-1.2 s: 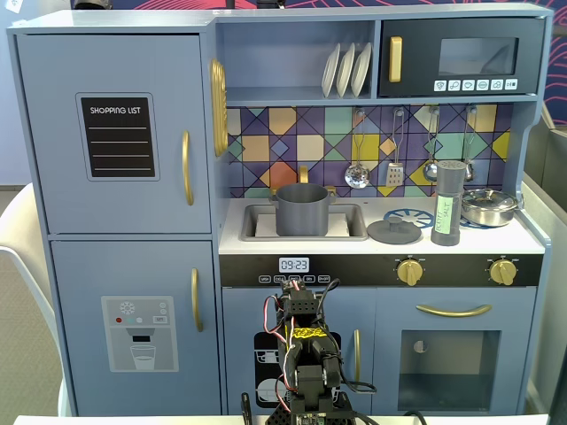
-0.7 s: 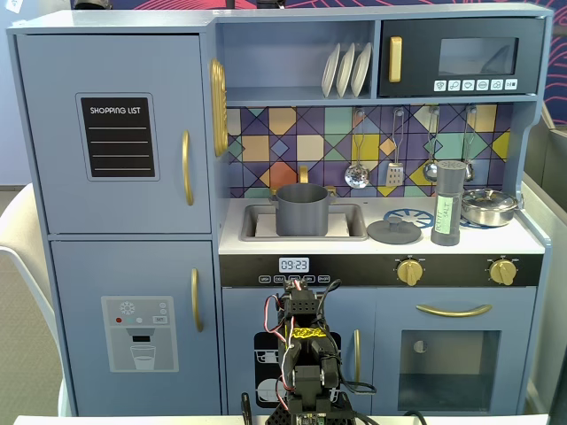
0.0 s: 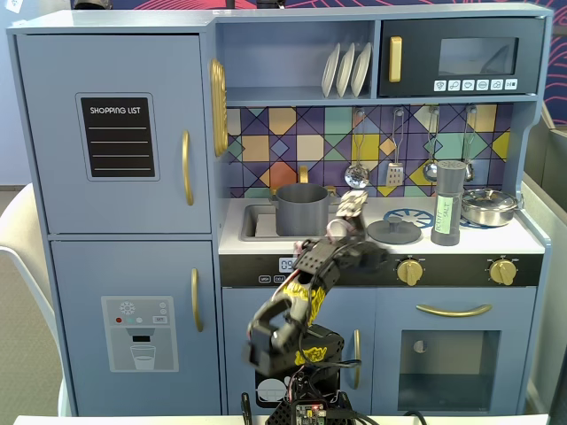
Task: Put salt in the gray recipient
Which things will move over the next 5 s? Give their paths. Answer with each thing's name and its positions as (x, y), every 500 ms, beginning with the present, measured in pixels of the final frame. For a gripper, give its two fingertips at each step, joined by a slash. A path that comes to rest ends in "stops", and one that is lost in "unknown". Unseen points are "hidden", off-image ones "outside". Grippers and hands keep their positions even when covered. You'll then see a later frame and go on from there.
gray salt shaker with green label: (447, 203) (447, 203) (447, 203) (434, 189) (413, 167) (355, 146) (296, 139) (281, 143) (285, 150) (311, 152) (352, 152)
black robot gripper: (383, 251)/(390, 254) (417, 217)/(435, 219) (428, 204)/(456, 209) (422, 184)/(451, 194) (403, 159)/(430, 171) (353, 148)/(367, 135) (292, 148)/(308, 123) (272, 152)/(295, 132) (276, 158)/(300, 141) (301, 158)/(327, 146) (341, 153)/(368, 150)

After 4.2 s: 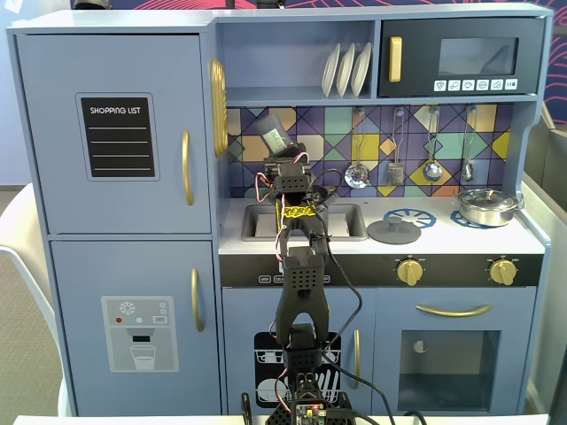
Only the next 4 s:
gray salt shaker with green label: (287, 152) (327, 152) (368, 152) (408, 152) (436, 181) (448, 195) (449, 199) (451, 204) (451, 204)
black robot gripper: (277, 160)/(302, 144) (317, 156)/(343, 148) (357, 151)/(384, 151) (397, 147)/(425, 155) (425, 172)/(454, 178) (424, 189)/(452, 194) (403, 201)/(428, 206) (383, 212)/(404, 218) (322, 271)/(332, 272)

